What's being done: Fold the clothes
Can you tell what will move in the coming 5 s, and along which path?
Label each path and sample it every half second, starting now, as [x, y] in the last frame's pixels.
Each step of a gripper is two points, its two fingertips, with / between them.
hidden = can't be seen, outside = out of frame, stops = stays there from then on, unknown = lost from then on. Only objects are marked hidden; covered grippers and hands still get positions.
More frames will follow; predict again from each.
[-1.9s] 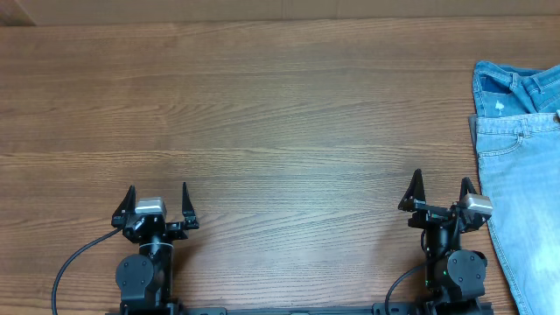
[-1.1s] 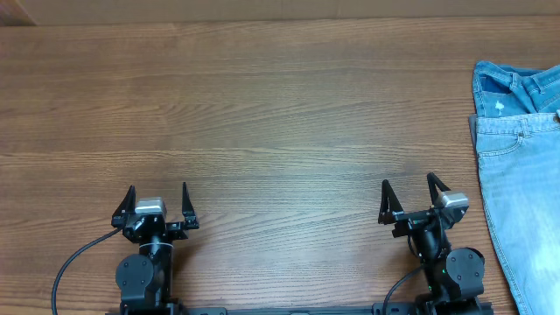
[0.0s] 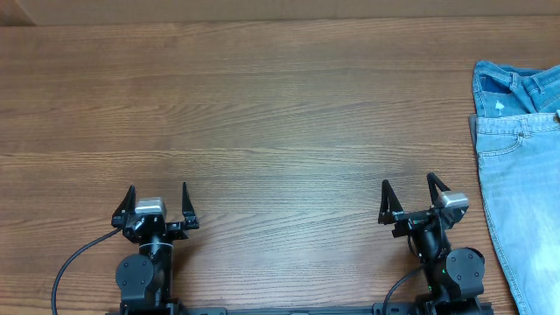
robot's right gripper: [385, 181]/[426, 175] [385, 181]/[426, 175] [385, 181]/[426, 175] [384, 181]/[426, 175] [385, 181]/[426, 175] [385, 181]/[426, 175] [397, 176]/[438, 173] [463, 121]/[516, 135] [495, 73]/[539, 106] [508, 79]/[530, 115] [485, 104]/[503, 136]

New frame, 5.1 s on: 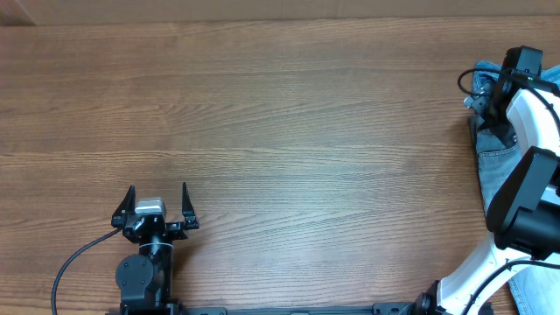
light blue denim shorts: [528, 207] [528, 207] [528, 207] [491, 186] [428, 151] [378, 123] [378, 127] [378, 128] [359, 112] [327, 85] [303, 74]
robot's left gripper: [134, 188]/[183, 184] [134, 188]/[183, 184] [134, 188]/[183, 184] [134, 188]/[183, 184] [134, 188]/[183, 184] [134, 188]/[183, 184] [137, 161]/[191, 167] [235, 91]/[254, 91] [270, 94]/[271, 94] outside outside
robot's right gripper: [479, 107]/[507, 136] [469, 114]/[495, 127] [476, 121]/[497, 131] [492, 126]/[493, 126] [505, 52]/[505, 52] [373, 37]/[373, 37] [371, 44]/[371, 44] [368, 48]/[369, 48] [368, 49]/[368, 49] [394, 10]/[394, 10] [446, 13]/[446, 12]

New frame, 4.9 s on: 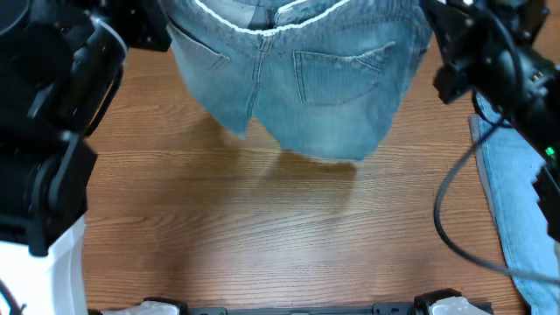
light blue denim shorts: [302, 63] [307, 117] [318, 110] [329, 88] [319, 105] [290, 145] [284, 153] [280, 148] [275, 142] [270, 136] [259, 138]
robot's left gripper: outside [130, 45]/[130, 45] outside outside [207, 63]/[207, 63] [179, 90]/[221, 82] [284, 151]/[284, 151] [267, 196]/[271, 196] [255, 191]/[260, 192] [222, 162]/[229, 162] [175, 156]/[185, 157]
robot's right gripper: [429, 3]/[429, 3] [462, 72]/[462, 72] outside [411, 16]/[411, 16] [352, 103]/[353, 103] [312, 133]/[338, 118] [380, 92]/[380, 92] [395, 107]/[395, 107] [395, 133]/[395, 133] [381, 177]/[382, 177] [349, 196]/[349, 196]

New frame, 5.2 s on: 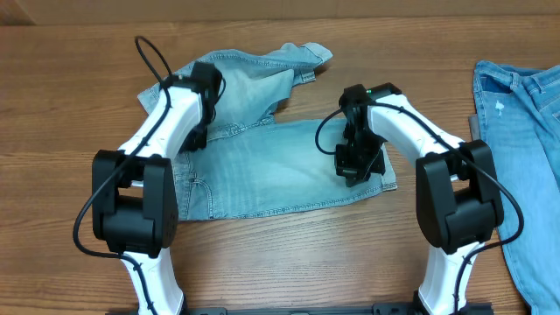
light blue denim shorts: [255, 140] [255, 140] [255, 140] [255, 140] [273, 137] [292, 134] [297, 133] stops
robot's left gripper: [163, 146]/[176, 149] [195, 111]/[213, 109] [199, 114]/[220, 111] [199, 117]/[220, 113] [197, 127]/[223, 122] [201, 100]/[230, 100] [215, 95]/[246, 96] [211, 96]/[243, 97] [211, 96]/[243, 96] [178, 88]/[218, 81] [182, 161]/[228, 151]
robot's right gripper: [349, 188]/[349, 188] [338, 80]/[338, 80] [312, 75]/[312, 75] [296, 75]/[296, 75] [336, 82]/[336, 82] [390, 120]/[390, 120] [382, 87]/[382, 87] [370, 68]/[370, 68] [372, 78]/[372, 78] [394, 50]/[435, 58] [399, 127]/[440, 147]

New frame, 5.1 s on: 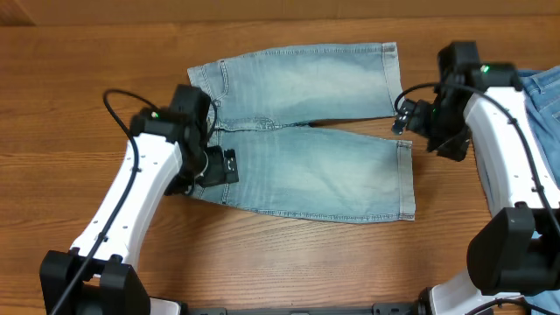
light blue denim shorts: [299, 131] [299, 131] [299, 132] [299, 132] [296, 133] [290, 139] [288, 145] [289, 125] [272, 111] [267, 108] [263, 105]
robot's left gripper: [187, 186]/[231, 177] [184, 197]/[225, 187] [178, 195]/[220, 185] [181, 195]/[217, 185] [205, 197]/[206, 197] [193, 209]/[195, 208] [188, 215]/[189, 214] [184, 165]/[189, 163] [168, 138]/[174, 134] [162, 113]/[168, 110] [142, 100]/[173, 83]
robot's right gripper: [396, 135]/[437, 155] [393, 200]/[421, 218] [405, 212]/[405, 213] [405, 212]/[405, 212] [405, 212]/[405, 212] [413, 203]/[413, 203] [420, 191]/[420, 191] [416, 145]/[416, 145] [389, 112]/[389, 112] [370, 93]/[370, 93] [352, 73]/[382, 92]

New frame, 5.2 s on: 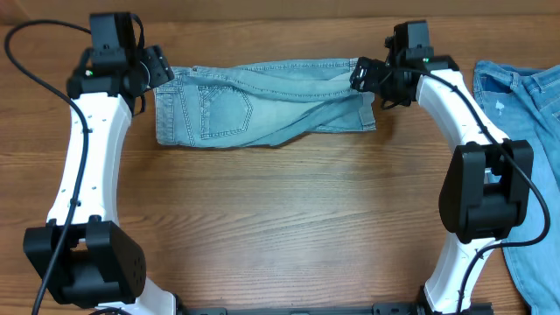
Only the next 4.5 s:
robot's left gripper: [132, 80]/[159, 68] [182, 109]/[188, 107] [177, 108]/[196, 101] [176, 106]/[197, 98] [176, 106]/[197, 98] [176, 106]/[197, 99] [175, 106]/[195, 99] [171, 78]/[190, 73] [264, 94]/[264, 94] [260, 76]/[263, 76]
robot's right gripper: [352, 80]/[386, 93] [363, 102]/[363, 102] [354, 95]/[374, 101] [352, 91]/[368, 100] [347, 81]/[363, 89] [353, 78]/[360, 82] [355, 55]/[356, 57] [323, 47]/[348, 65] [332, 87]/[332, 87] [333, 101]/[333, 101]

